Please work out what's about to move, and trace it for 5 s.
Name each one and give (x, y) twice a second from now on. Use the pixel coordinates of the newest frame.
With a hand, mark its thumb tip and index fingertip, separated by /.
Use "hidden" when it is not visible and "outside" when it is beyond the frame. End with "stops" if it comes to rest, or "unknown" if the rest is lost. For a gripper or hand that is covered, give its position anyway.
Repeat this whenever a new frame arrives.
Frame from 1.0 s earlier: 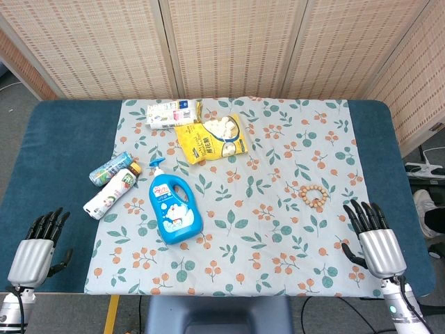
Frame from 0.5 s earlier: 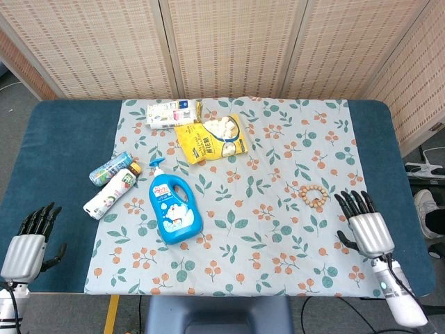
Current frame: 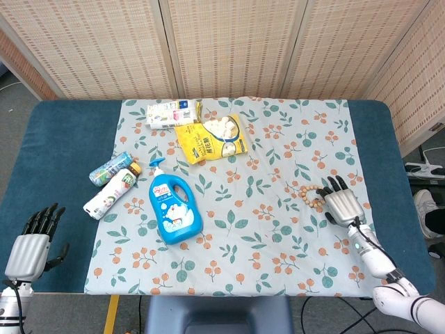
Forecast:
wooden bead bracelet: (314, 196) (314, 197) (315, 199) (297, 198) (281, 205) (272, 223) (269, 231) (269, 230) (269, 229) (274, 221) (285, 209)
right robot hand: (326, 213)/(317, 191) (319, 211)/(313, 199) (317, 206)/(313, 196) (300, 197)/(293, 200) (285, 201)/(274, 205) (275, 215)/(264, 220) (272, 223)/(263, 232) (270, 225)/(262, 235) (267, 224)/(257, 228) (273, 222)/(257, 215) (286, 219)/(277, 210)

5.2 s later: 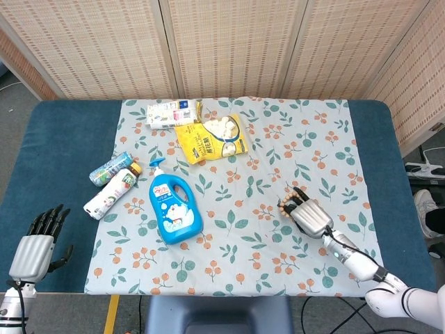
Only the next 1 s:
wooden bead bracelet: (289, 205) (300, 207) (303, 211)
right robot hand: (292, 218)/(285, 207) (310, 232)/(292, 205) (312, 232)/(293, 200)

